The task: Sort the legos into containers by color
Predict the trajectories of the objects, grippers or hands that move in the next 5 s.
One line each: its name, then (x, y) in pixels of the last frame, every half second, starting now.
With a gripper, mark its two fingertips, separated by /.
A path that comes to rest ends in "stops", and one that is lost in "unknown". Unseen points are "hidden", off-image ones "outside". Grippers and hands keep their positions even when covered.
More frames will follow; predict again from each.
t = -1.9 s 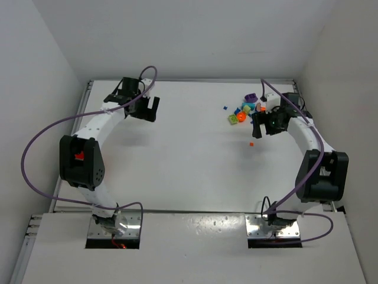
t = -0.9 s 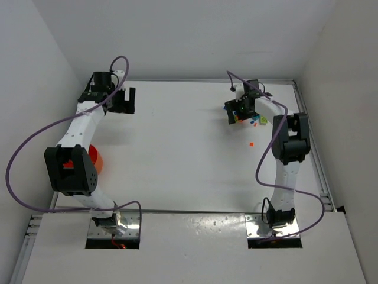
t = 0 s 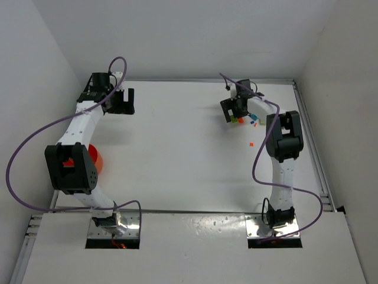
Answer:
lime green square brick: (233, 120) (233, 120) (233, 120) hidden (233, 120) hidden hidden hidden (161, 129) (159, 128) (106, 125)
robot's left gripper: (114, 109)/(133, 111) (116, 111)/(134, 112) (116, 113)/(135, 114) (115, 114)/(134, 115) (114, 113)/(133, 115) (114, 113)/(133, 115) (120, 118)/(138, 120) (154, 122)/(163, 120) (162, 128)/(167, 125) (160, 126)/(162, 125) (103, 119)/(107, 119)
robot's right gripper: (228, 120)/(245, 114) (243, 123)/(261, 118) (235, 127)/(243, 124) (226, 134)/(240, 130) (228, 128)/(242, 123) (228, 124)/(237, 120) (227, 128)/(231, 125) (184, 132)/(187, 127) (167, 133)/(169, 127) (162, 132)/(165, 126) (183, 140)/(192, 125)

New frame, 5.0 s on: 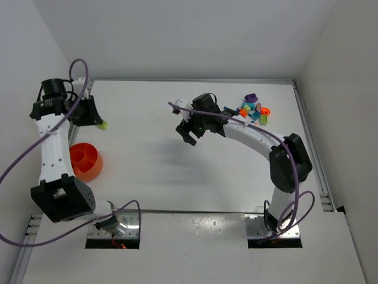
lime green square brick: (102, 125) (77, 160) (76, 157) (76, 154) hidden hidden hidden hidden hidden hidden hidden
pale green brick: (246, 109) (246, 109) hidden hidden (246, 109) (247, 110) (248, 111) (248, 112) (225, 113) (191, 119) (180, 122)
round orange piece: (243, 113) hidden hidden (243, 113) (243, 113) (244, 116) (245, 117) (244, 118) (244, 125) stops
robot's left gripper: (98, 122)/(102, 122) (73, 155)/(78, 155) (71, 155)/(77, 154) (70, 152)/(77, 150) (60, 137)/(78, 134) (69, 114)/(89, 112) (70, 115)/(90, 113) (70, 115)/(90, 113) (105, 123)/(121, 123) (151, 121)/(161, 126) (168, 121)/(176, 127)
robot's right gripper: (185, 140)/(194, 125) (194, 138)/(203, 126) (200, 133)/(210, 122) (206, 129)/(217, 120) (236, 118)/(249, 113) (243, 109)/(254, 105) (245, 108)/(252, 105) (246, 112)/(251, 109) (223, 111)/(228, 110) (185, 117)/(186, 120) (179, 118)/(180, 122)

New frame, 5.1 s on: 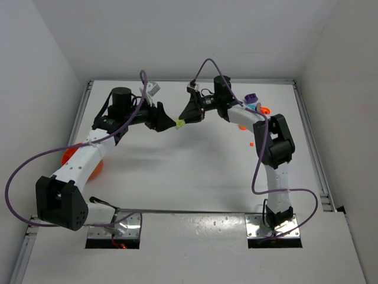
pale green brick: (180, 123) (179, 124) (176, 123) hidden (89, 147) hidden hidden hidden hidden (81, 159) (81, 159)
robot's left gripper: (168, 117)/(176, 123) (174, 120)/(180, 125) (175, 122)/(178, 124) (134, 121)/(138, 124) (89, 144)/(94, 146) (70, 154)/(75, 155) (70, 156)/(76, 157) (74, 155)/(82, 156) (64, 125)/(77, 128) (81, 99)/(96, 103) (85, 96)/(101, 101)
robot's right gripper: (179, 119)/(179, 123) (178, 121)/(178, 124) (177, 119)/(177, 123) (204, 109)/(209, 119) (222, 123)/(238, 122) (223, 125)/(239, 122) (223, 126)/(239, 124) (224, 128)/(240, 125) (241, 134)/(256, 130) (264, 121)/(281, 118) (260, 126)/(276, 123)

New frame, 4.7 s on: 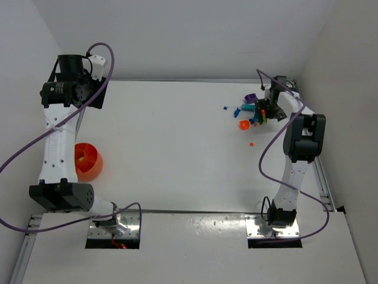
lime green rectangular brick: (263, 120) (263, 120) hidden hidden (217, 114) (197, 120) (174, 124) (164, 122) (148, 114) (85, 134) (78, 154)
robot's left gripper: (85, 97)/(100, 101) (86, 96)/(101, 100) (88, 95)/(103, 99) (91, 99)/(106, 103) (119, 113)/(132, 116) (152, 114)/(158, 112) (164, 119)/(169, 116) (167, 120)/(168, 119) (144, 108)/(147, 108) (78, 131)/(83, 131) (73, 152)/(78, 152)
robot's right gripper: (261, 124)/(278, 121) (260, 128)/(275, 125) (263, 123)/(271, 122) (263, 126)/(269, 124) (245, 125)/(250, 123) (195, 126)/(198, 121) (177, 132)/(178, 126) (169, 129)/(171, 122) (187, 137)/(194, 124) (216, 139)/(227, 131) (212, 133)/(223, 125)

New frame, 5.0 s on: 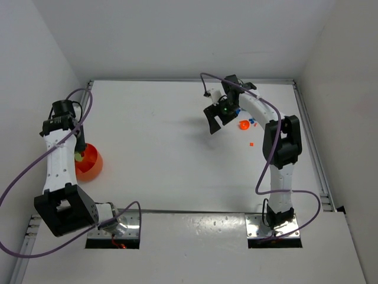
long teal brick: hidden hidden hidden (248, 108) (248, 108) (248, 108) (248, 108) (248, 108) hidden (213, 96) (188, 108)
robot's left gripper: (73, 152)/(78, 152) (74, 147)/(79, 146) (73, 150)/(78, 150) (63, 146)/(82, 145) (82, 95)/(107, 99) (117, 92)/(138, 99) (117, 92)/(138, 99) (117, 93)/(138, 100) (117, 93)/(138, 100) (121, 109)/(139, 113) (142, 113)/(151, 112)
robot's right gripper: (212, 133)/(223, 125) (214, 134)/(225, 126) (214, 135)/(225, 127) (217, 134)/(229, 127) (247, 117)/(261, 113) (255, 112)/(268, 110) (247, 103)/(255, 98) (245, 109)/(252, 103) (247, 109)/(251, 104) (240, 109)/(243, 106) (176, 114)/(177, 112)

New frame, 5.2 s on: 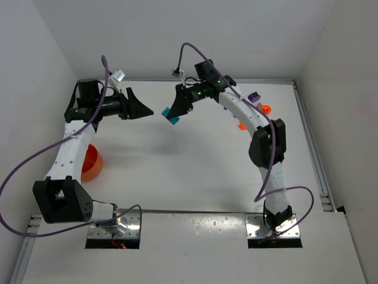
long teal brick: (170, 116) (160, 117) (150, 115) (130, 113) (78, 135) (89, 150) (89, 150) (91, 153) (93, 156) stops
robot's left gripper: (146, 112)/(153, 112) (151, 116)/(156, 116) (155, 115)/(156, 115) (123, 110)/(127, 110) (72, 132)/(78, 130) (84, 147)/(89, 145) (82, 147)/(91, 144) (86, 107)/(104, 107) (116, 93)/(134, 98) (115, 94)/(132, 99) (117, 100)/(134, 103)
robot's right gripper: (167, 118)/(167, 116) (156, 119)/(156, 118) (156, 120)/(156, 119) (170, 127)/(174, 120) (193, 122)/(201, 114) (195, 122)/(203, 114) (198, 122)/(206, 114) (244, 108)/(254, 105) (258, 114)/(269, 113) (256, 117)/(268, 117) (256, 119)/(261, 119)

